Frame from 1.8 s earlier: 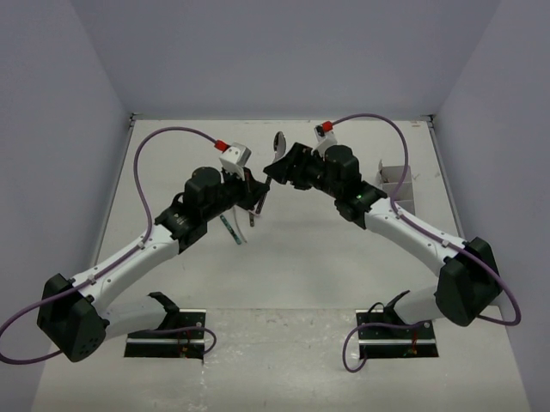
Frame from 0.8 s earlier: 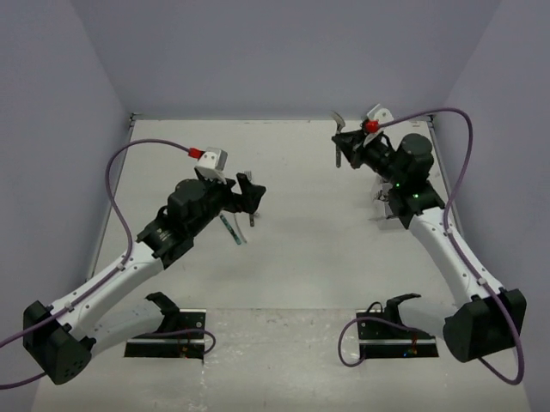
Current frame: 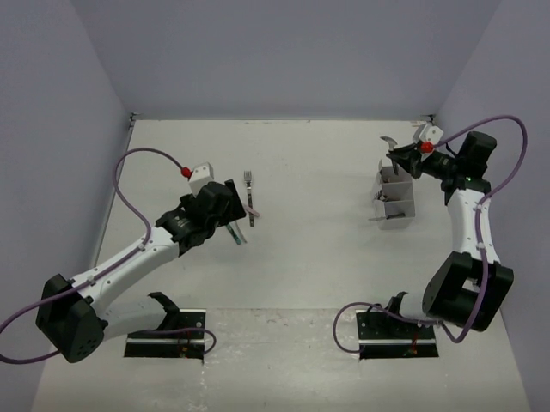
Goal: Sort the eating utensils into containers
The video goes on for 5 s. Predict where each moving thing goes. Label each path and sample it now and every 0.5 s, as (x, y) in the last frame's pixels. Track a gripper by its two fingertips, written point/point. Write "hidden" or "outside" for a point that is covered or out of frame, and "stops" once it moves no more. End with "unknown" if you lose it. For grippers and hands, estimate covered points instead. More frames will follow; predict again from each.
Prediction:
metal spoon with dark handle: (392, 154) (389, 160) (384, 170) (382, 174) (382, 174) (382, 174) (382, 174) hidden (382, 174) stops
green-handled knife: (222, 217) (222, 217) (222, 217) (222, 217) (219, 219) (215, 221) (215, 216) (229, 171) (251, 169) (255, 170) (256, 165)
robot's left gripper: (210, 214)/(239, 205) (217, 211)/(246, 202) (208, 213)/(235, 200) (205, 224)/(231, 210) (204, 234)/(227, 219) (211, 226)/(218, 221) (214, 223)/(214, 223) (230, 174)/(230, 174) (252, 175)/(252, 175) (254, 176)/(254, 176) (255, 171)/(255, 171)
robot's right gripper: (387, 153)/(388, 151) (385, 158)/(386, 157) (380, 169)/(397, 146) (365, 118)/(392, 97) (359, 130)/(383, 130) (360, 131)/(384, 134) (361, 131)/(385, 133) (311, 151)/(331, 144) (273, 170)/(291, 166) (261, 180)/(277, 177) (253, 188)/(264, 184)

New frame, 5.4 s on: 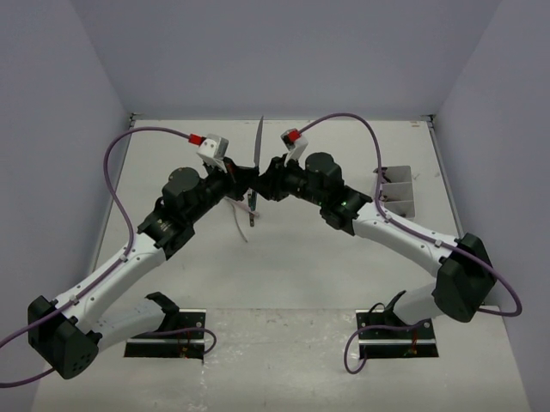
green-handled knife: (257, 163) (295, 135) (359, 133) (392, 167) (393, 192) (389, 198) (388, 199) (388, 199) (388, 199) (388, 199) hidden
plain silver fork: (236, 218) (236, 218) (236, 218) (236, 218) (236, 218) (236, 218) (236, 218) (236, 218) (232, 220) (239, 204) (268, 187)
robot's left gripper: (257, 170)/(257, 170) (239, 161)/(265, 172) (211, 172)/(240, 178) (214, 189)/(243, 189) (217, 193)/(247, 193) (217, 191)/(247, 188) (214, 213)/(243, 205) (218, 227)/(240, 221) (235, 223)/(235, 223) (235, 208)/(235, 208) (270, 192)/(270, 192)
robot's right gripper: (248, 183)/(252, 181) (266, 169)/(266, 168) (375, 110)/(376, 109) (395, 177)/(396, 176) (392, 201)/(392, 200) (392, 206)/(408, 185) (372, 159)/(397, 135) (351, 110)/(381, 106) (348, 138)/(377, 139) (323, 156)/(343, 147) (280, 192)/(288, 176)

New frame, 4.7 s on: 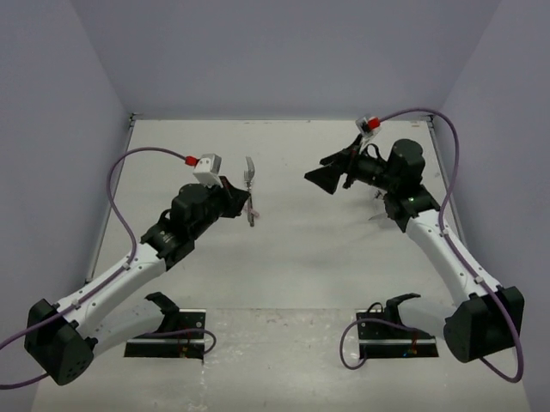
plain silver fork: (250, 188) (276, 186) (280, 185) (356, 133) (383, 136) (397, 150) (396, 155) (398, 168) (397, 178) (391, 187) (388, 189)
robot's left gripper: (249, 193)/(249, 193) (274, 191)/(274, 191) (278, 191)/(278, 191) (249, 174)/(273, 182) (227, 196)/(255, 190) (222, 198)/(249, 190) (221, 200)/(248, 191) (219, 201)/(246, 193) (218, 202)/(244, 192) (220, 211)/(244, 199) (229, 209)/(248, 193)
robot's right gripper: (305, 174)/(320, 161) (278, 188)/(286, 176) (274, 180)/(274, 180) (333, 134)/(333, 134) (407, 132)/(407, 132) (393, 146)/(393, 146) (392, 149)/(392, 149) (397, 154)/(397, 154) (393, 168)/(401, 164) (392, 153)/(426, 140) (391, 145)/(426, 132)

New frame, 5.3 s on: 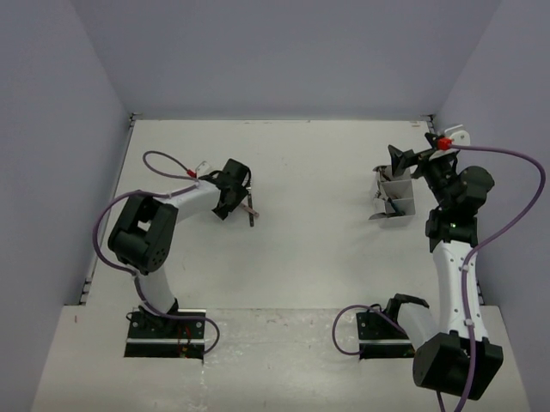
pink-handled knife: (233, 199) (233, 199) (224, 200) (250, 163) (259, 155) (255, 155) (267, 153) (338, 149) (394, 156) (395, 179) (392, 193)
robot's left gripper: (225, 211)/(239, 197) (229, 203)/(234, 198) (222, 201)/(223, 201) (251, 161)/(251, 161) (261, 163)/(261, 163) (257, 163)/(258, 163) (251, 159)/(275, 173) (238, 179)/(264, 187) (232, 203)/(260, 202) (239, 210)/(267, 208) (240, 207)/(268, 204)
robot's right gripper: (390, 145)/(425, 133) (391, 145)/(425, 133) (388, 138)/(421, 128) (319, 157)/(339, 145) (272, 192)/(288, 172) (253, 178)/(259, 171) (261, 168)/(261, 168) (346, 119)/(347, 118) (395, 161)/(396, 160) (393, 190)/(393, 189) (398, 205)/(401, 199)

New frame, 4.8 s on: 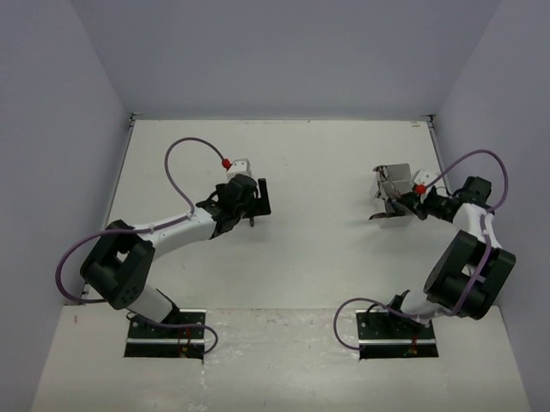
dark-handled fork: (249, 198) (249, 198) (249, 198) (248, 198) (244, 201) (254, 185) (267, 170) (270, 168) (269, 167) (269, 166) (331, 157)
robot's left gripper: (240, 206)/(267, 203) (240, 203)/(267, 199) (233, 198)/(260, 192) (238, 199)/(254, 197) (244, 200)/(244, 200) (254, 181)/(254, 181) (267, 174)/(268, 174) (271, 174)/(272, 175) (270, 172)/(270, 172) (270, 171)/(273, 173) (251, 167)/(274, 180)
robot's right gripper: (398, 198)/(399, 197) (395, 209)/(406, 193) (394, 196)/(412, 170) (362, 166)/(383, 140) (362, 114)/(389, 112) (330, 157)/(354, 155) (287, 197)/(306, 185) (265, 194)/(282, 182) (262, 188)/(271, 181) (263, 184)/(263, 184) (339, 123)/(340, 122)

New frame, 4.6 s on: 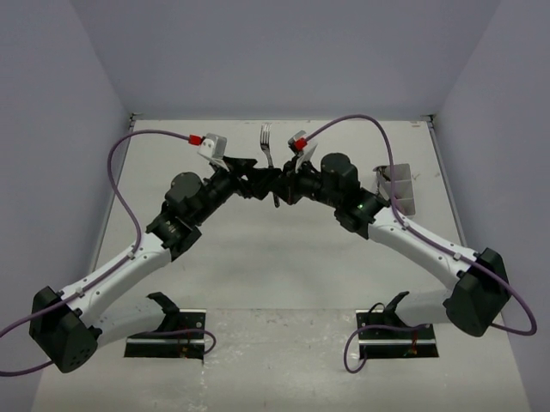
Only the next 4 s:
dark-handled fork: (270, 166) (346, 155) (408, 150) (399, 169) (390, 186) (388, 186) (388, 186) hidden hidden
robot's left gripper: (259, 162)/(281, 171) (246, 168)/(270, 179) (239, 178)/(267, 182) (244, 189)/(272, 193) (242, 186)/(270, 188) (240, 182)/(269, 184) (206, 177)/(238, 171) (178, 206)/(209, 192) (172, 201)/(201, 186)
robot's right gripper: (267, 182)/(267, 182) (360, 119)/(361, 118) (405, 157)/(406, 156) (397, 176)/(397, 175) (391, 189)/(399, 175) (389, 190)/(405, 165) (360, 130)/(387, 105) (302, 154)/(329, 146) (296, 172)/(322, 167)

